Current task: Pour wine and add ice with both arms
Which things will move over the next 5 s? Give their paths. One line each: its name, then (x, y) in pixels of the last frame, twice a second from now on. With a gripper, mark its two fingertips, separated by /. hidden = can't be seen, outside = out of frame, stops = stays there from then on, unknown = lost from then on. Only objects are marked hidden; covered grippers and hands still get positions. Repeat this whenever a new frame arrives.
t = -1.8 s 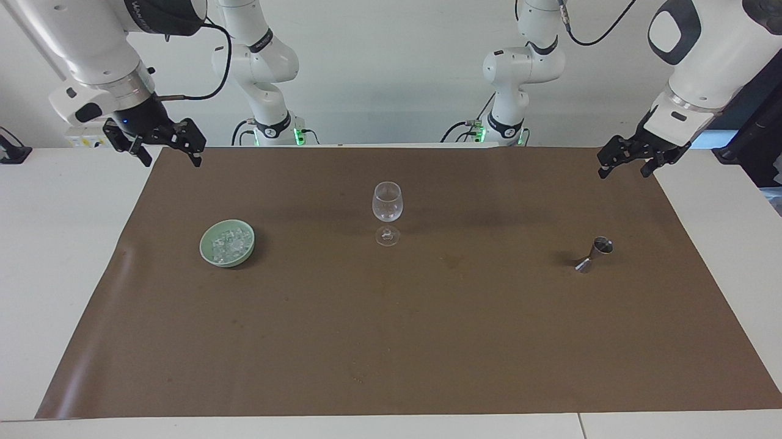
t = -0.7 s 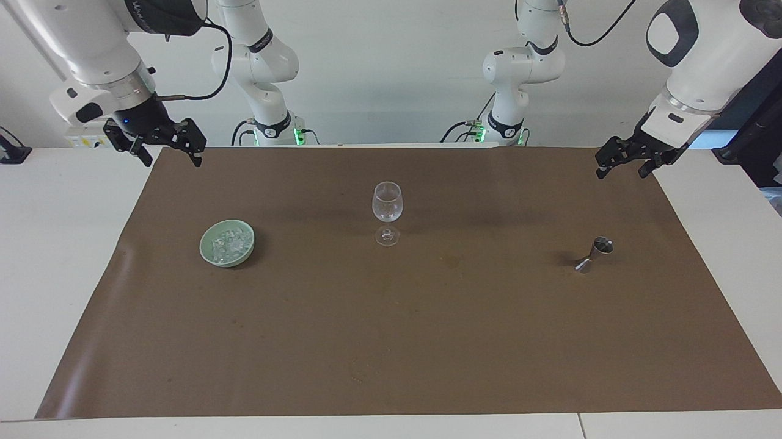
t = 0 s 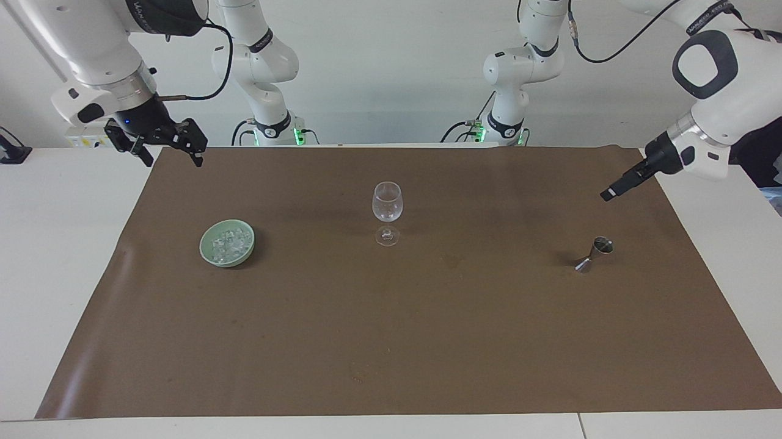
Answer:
metal jigger: (594, 255) (594, 255) (594, 255) (594, 255) (594, 255) (594, 255) (594, 255) (594, 255) (594, 254) (592, 246) (578, 225)
robot's left gripper: (607, 200)/(625, 184) (634, 250)/(626, 220) (649, 270)/(632, 240) (618, 267)/(601, 238) (612, 264)/(592, 236) (606, 274)/(584, 247) (603, 273)/(582, 246) (602, 272)/(581, 247) (596, 269)/(581, 251) (587, 260)/(582, 254) (575, 233)/(571, 227)

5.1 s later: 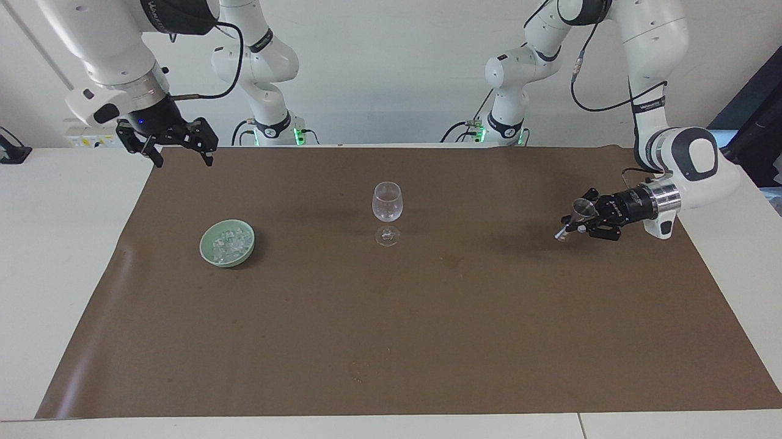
metal jigger: (574, 220) (518, 190) (465, 186) (428, 185) (425, 190) (424, 195) (425, 198) (420, 197) (415, 190) (413, 187) (421, 186)
robot's left gripper: (568, 229)/(564, 222) (514, 200)/(512, 193) (459, 198)/(459, 190) (425, 196)/(425, 189) (422, 202)/(422, 195) (421, 204)/(422, 198) (425, 208)/(426, 202) (419, 205)/(420, 200) (417, 200)/(419, 195) stops
robot's right gripper: (162, 164)/(208, 163) (175, 185)/(219, 182) (189, 220)/(228, 212) (199, 239)/(235, 230) (208, 246)/(235, 239) (214, 247)/(238, 241) (220, 246)/(243, 240) stops

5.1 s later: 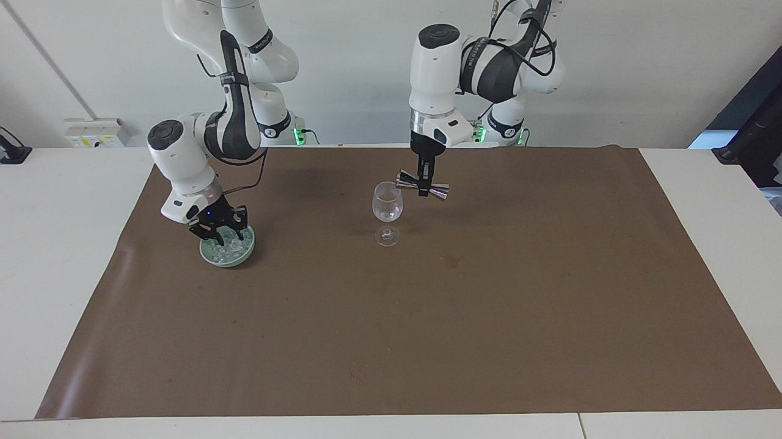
metal jigger: (423, 185) (465, 202) (515, 216) (554, 226) (578, 238) (587, 247) (580, 246) stops
clear ice cube: (235, 243) (235, 243) (235, 243) (235, 243) (235, 243) (235, 243) (236, 243) (236, 243) (231, 234) (245, 205) (319, 173)
robot's left gripper: (423, 195)/(423, 190) (463, 211)/(462, 205) (511, 228)/(509, 222) (550, 236)/(546, 230) (574, 250)/(570, 243) (585, 257)/(580, 251) (575, 255)/(570, 248) (576, 254)/(571, 248) (578, 255)/(571, 246) (609, 252)/(591, 225) (643, 245)/(633, 218)
robot's right gripper: (223, 244)/(241, 239) (229, 246)/(248, 241) (226, 246)/(245, 241) (226, 246)/(244, 241) (227, 245)/(244, 241) (228, 245)/(244, 241) (231, 244)/(241, 242) (232, 244)/(240, 242) (227, 236)/(236, 234) (236, 204)/(246, 202) (328, 160)/(338, 158)

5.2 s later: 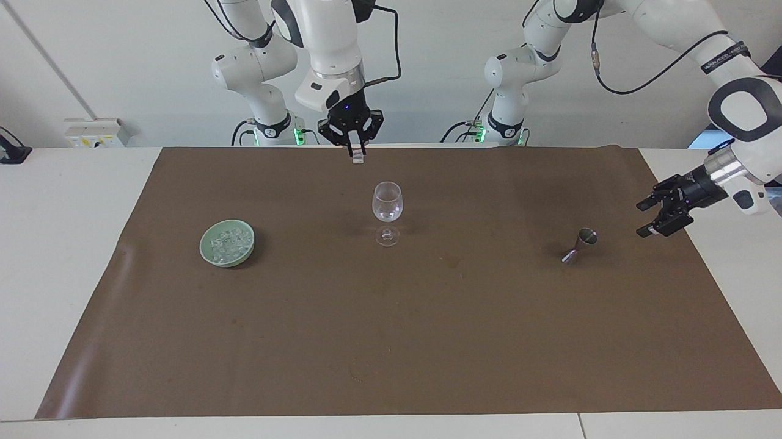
clear ice cube: (358, 157) (378, 171) (389, 189) (389, 210) stops
robot's left gripper: (642, 233)/(641, 209) (618, 202)/(636, 186) (590, 183)/(625, 179) (586, 174)/(624, 173) (592, 169)/(631, 168) (598, 169)/(639, 168) stops
robot's right gripper: (352, 155)/(362, 153) (384, 178)/(393, 176) (385, 183)/(394, 182) (381, 185)/(397, 183) (351, 181)/(385, 177) (247, 165)/(287, 164) (171, 159)/(211, 160) (151, 143)/(193, 147) (147, 146)/(189, 150) (146, 152)/(189, 155) (154, 155)/(197, 158)

